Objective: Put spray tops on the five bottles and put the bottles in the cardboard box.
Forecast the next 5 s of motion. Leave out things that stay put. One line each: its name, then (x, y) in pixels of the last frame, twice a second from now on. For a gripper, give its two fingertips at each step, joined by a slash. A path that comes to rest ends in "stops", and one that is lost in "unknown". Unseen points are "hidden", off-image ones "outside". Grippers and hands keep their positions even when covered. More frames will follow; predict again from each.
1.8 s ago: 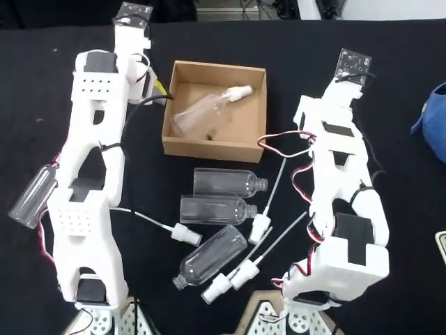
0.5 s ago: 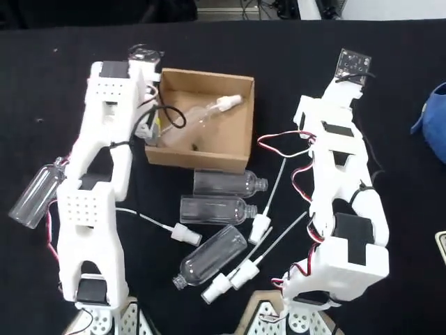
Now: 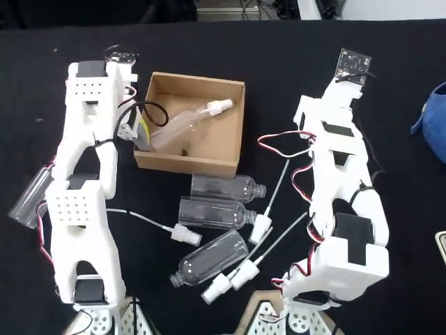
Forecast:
clear plastic bottle: (177, 129) (176, 129) (176, 129) (175, 129) (171, 130) (171, 130) (171, 130) (169, 129) (168, 128) (165, 124) (160, 124)
white spray top with tube: (207, 112) (207, 112) (207, 112) (207, 112) (206, 112) (206, 112) (206, 112) (204, 111) (202, 110) (197, 104) (196, 104)
left gripper: (136, 147)/(149, 150) (149, 138)/(172, 145) (160, 133)/(182, 142) (153, 134)/(174, 145) (145, 137)/(168, 151) (153, 128)/(181, 144) (158, 125)/(184, 142) (160, 124)/(181, 139) (160, 124)/(179, 137) (155, 121)/(174, 134) (146, 128)/(167, 142)

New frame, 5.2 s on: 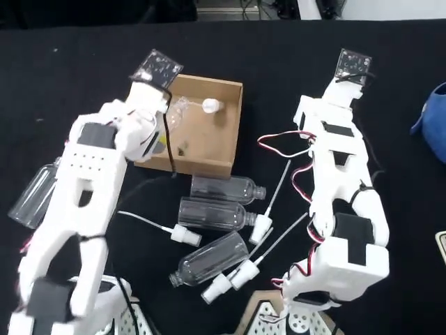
clear plastic bottle: (159, 126) (153, 130) (132, 131) (111, 132) (121, 131) (139, 129) (143, 146) (126, 191) (109, 236) stops
white spray top with tube: (197, 106) (191, 107) (170, 89) (149, 71) (158, 69) (175, 71) (178, 83) (163, 110) (147, 137) hidden hidden
left gripper: (143, 134)/(164, 149) (135, 136)/(164, 147) (112, 136)/(147, 145) (89, 137)/(131, 143) (99, 134)/(142, 142) (118, 129)/(160, 140) (124, 129)/(163, 140) (111, 135)/(145, 142) (98, 140)/(127, 144) (118, 139)/(147, 144) (139, 137)/(167, 145)
right gripper: (332, 143)/(322, 141) (332, 143)/(322, 141) (332, 143)/(322, 141) (332, 143)/(322, 141) (353, 137)/(343, 134) (380, 130)/(370, 126) (385, 131)/(375, 127) (358, 145)/(347, 142) (330, 158)/(320, 157) (328, 163)/(317, 161) (325, 167)/(314, 166)

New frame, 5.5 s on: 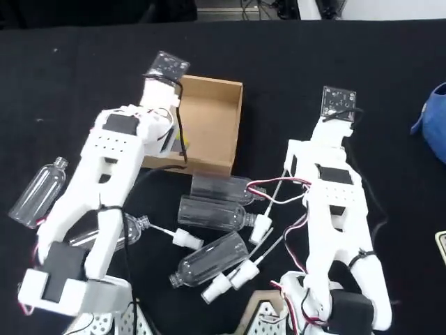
cardboard box: (188, 124) (188, 124) (188, 124) (185, 124) (182, 123) (180, 123) stops
left gripper: (159, 136)/(187, 146) (153, 130)/(183, 137) (148, 124)/(178, 128) (147, 125)/(173, 130) (147, 126)/(169, 132) (147, 128)/(167, 134) (148, 130)/(169, 136) (150, 131)/(170, 138) (150, 130)/(170, 136) (149, 121)/(166, 128) (148, 129)/(164, 136)

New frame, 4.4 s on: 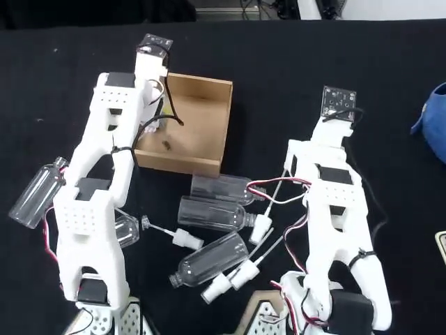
left gripper: (149, 119)/(167, 126) (150, 128)/(166, 136) (140, 129)/(154, 136) (129, 131)/(142, 136) (113, 139)/(124, 144) (99, 156)/(109, 160) (102, 164)/(112, 169) (104, 167)/(113, 172) (105, 170)/(115, 175) (99, 176)/(109, 181) (85, 176)/(95, 180)

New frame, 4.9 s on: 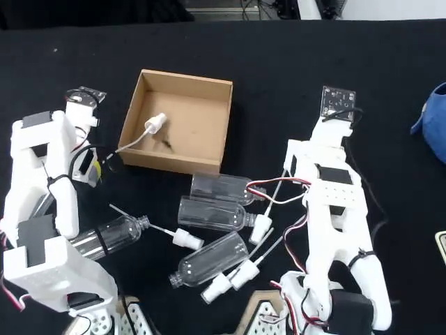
cardboard box: (178, 123) (178, 123) (179, 123) (180, 122) (179, 120) (189, 118) stops
white spray top with tube: (141, 134) (141, 134) (143, 134) (149, 138) (158, 143) (170, 141) (172, 140) (172, 140) (171, 142) (167, 145) (178, 137)
left gripper: (86, 180)/(96, 184) (81, 161)/(92, 162) (92, 155)/(103, 154) (119, 167)/(130, 167) (134, 176)/(144, 177) (145, 176)/(156, 177) (131, 177)/(141, 178) (111, 174)/(122, 173) (104, 169)/(115, 167) stops
right gripper: (322, 172)/(311, 170) (284, 163)/(274, 163) (251, 163)/(240, 165) (236, 168)/(225, 170) (240, 157)/(229, 159) (252, 158)/(241, 160) (226, 159)/(214, 162) (197, 147)/(181, 151) (182, 135)/(164, 140) (176, 135)/(162, 139) (186, 124)/(175, 127)

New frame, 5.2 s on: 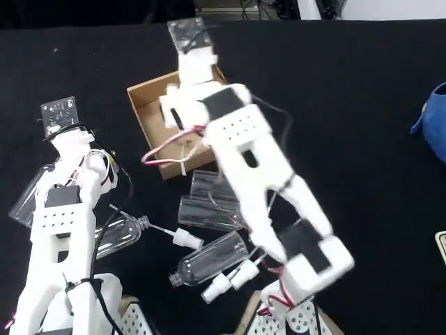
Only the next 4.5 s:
white spray top with tube: (187, 131) (318, 151) (360, 204) (354, 217) stops
left gripper: (105, 167)/(115, 165) (105, 166)/(115, 164) (105, 166)/(115, 164) (105, 166)/(115, 164) (105, 166)/(115, 164) (71, 172)/(93, 170) (35, 183)/(59, 193) (26, 189)/(50, 206) (36, 191)/(59, 208) (36, 191)/(55, 206)
right gripper: (194, 115)/(183, 119) (334, 141)/(323, 137) (380, 193)/(371, 187) (397, 179)/(385, 171) (404, 191)/(394, 184) (394, 199)/(384, 192) stops

